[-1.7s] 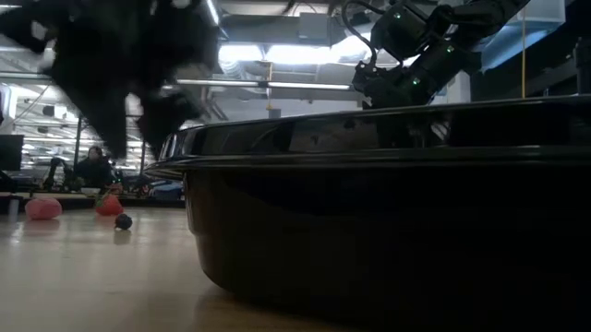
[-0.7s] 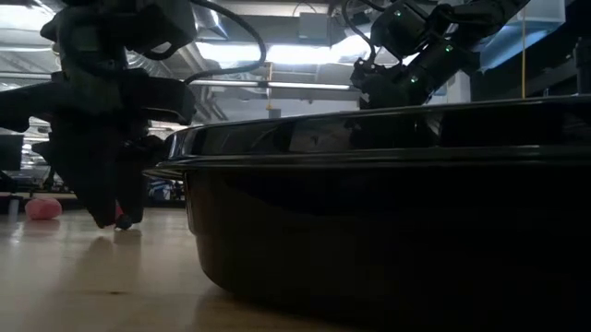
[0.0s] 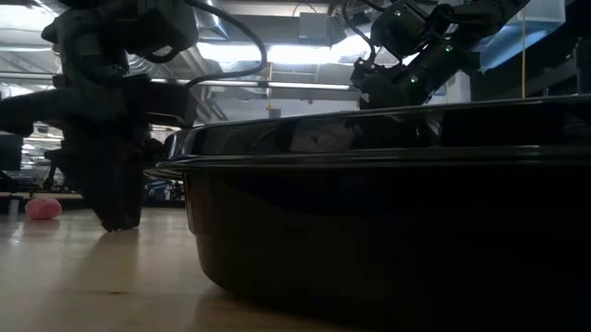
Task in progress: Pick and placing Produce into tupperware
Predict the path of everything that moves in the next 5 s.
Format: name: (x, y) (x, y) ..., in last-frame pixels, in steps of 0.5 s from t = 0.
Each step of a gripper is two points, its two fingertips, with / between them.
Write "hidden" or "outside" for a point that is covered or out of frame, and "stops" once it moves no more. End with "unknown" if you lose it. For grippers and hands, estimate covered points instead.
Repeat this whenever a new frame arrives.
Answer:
dark blueberry: (123, 222) (131, 201) (183, 154) (277, 86) hidden hidden hidden hidden hidden hidden hidden
robot's left gripper: (132, 228)/(117, 230) (121, 236)/(116, 238) (200, 116)/(192, 112) (288, 98)/(275, 92) (281, 150)/(260, 142) (215, 136)/(177, 119) (163, 132)/(159, 130) (142, 160)/(139, 165) (117, 189)/(110, 199) (107, 206)/(95, 216) (105, 209)/(97, 216)

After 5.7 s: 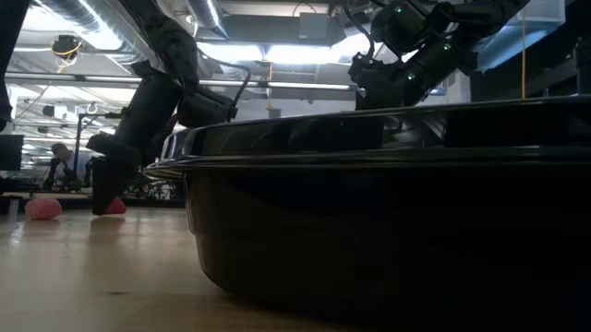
red strawberry: (112, 203) (164, 155) (260, 79) hidden hidden hidden hidden hidden hidden hidden hidden
robot's left gripper: (102, 210)/(96, 211) (131, 187)/(124, 177) (296, 92)/(278, 76) (321, 151)/(298, 143) (297, 138)/(267, 124) (167, 113)/(157, 106) (127, 124)/(122, 127) (67, 172)/(57, 177) (70, 174)/(60, 181) (66, 172)/(57, 182) (45, 191)/(35, 199)

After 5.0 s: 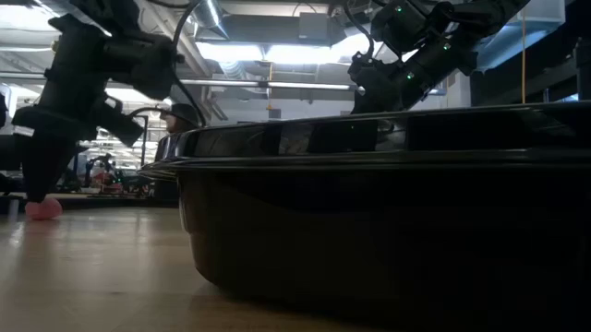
pink oval fruit: (43, 208) (43, 208) (41, 209) (102, 160) (220, 94) (265, 114) (282, 139) hidden hidden hidden hidden
black plastic container: (383, 215) (383, 215) (383, 215) (383, 215) (383, 215) (383, 215) (379, 215) (369, 216) stops
robot's left gripper: (45, 191)/(35, 199) (41, 214)/(29, 220) (39, 217)/(31, 220) (64, 191)/(56, 181) (244, 87)/(233, 77) (292, 166)/(275, 159) (280, 174)/(248, 158) (207, 121)/(144, 78) (58, 164)/outside outside outside

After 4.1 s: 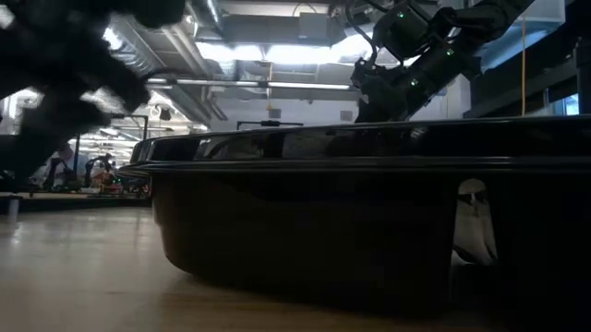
orange-red round fruit: hidden hidden hidden hidden hidden hidden hidden (135, 129) (242, 127) hidden hidden
robot's left gripper: (20, 179)/outside outside outside outside outside outside outside (129, 149)/(102, 136) (258, 147)/(234, 139) (245, 158)/(198, 137) (199, 98)/(139, 61)

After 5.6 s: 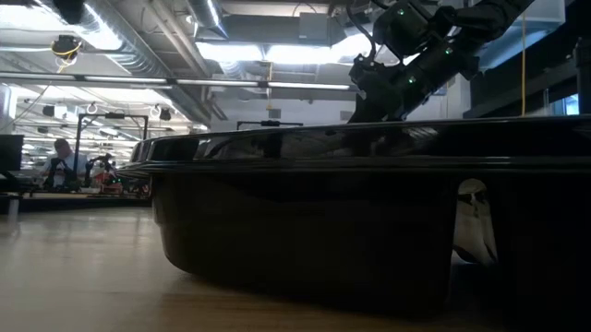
robot's left gripper: (77, 23)/outside outside outside outside outside outside outside outside outside outside outside

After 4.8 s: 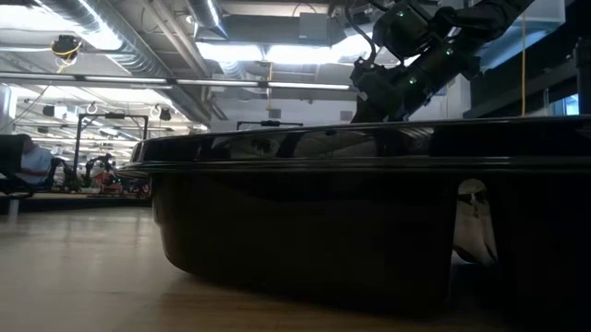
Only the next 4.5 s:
robot's left gripper: outside (83, 137)/(47, 125) (273, 125)/(264, 115) (260, 106)/(245, 98) outside (180, 25)/(175, 16) (150, 45)/(144, 36) (150, 67)/(144, 60) (157, 86)/(152, 80) (158, 92)/(154, 87)
robot's right gripper: (337, 148)/(344, 154) (334, 145)/(342, 152) (337, 148)/(346, 156) (341, 146)/(348, 155) (358, 55)/(363, 68) (415, 33)/(418, 45) (440, 43)/(442, 54) (455, 57)/(455, 69) (452, 75)/(453, 87) (450, 82)/(450, 94)

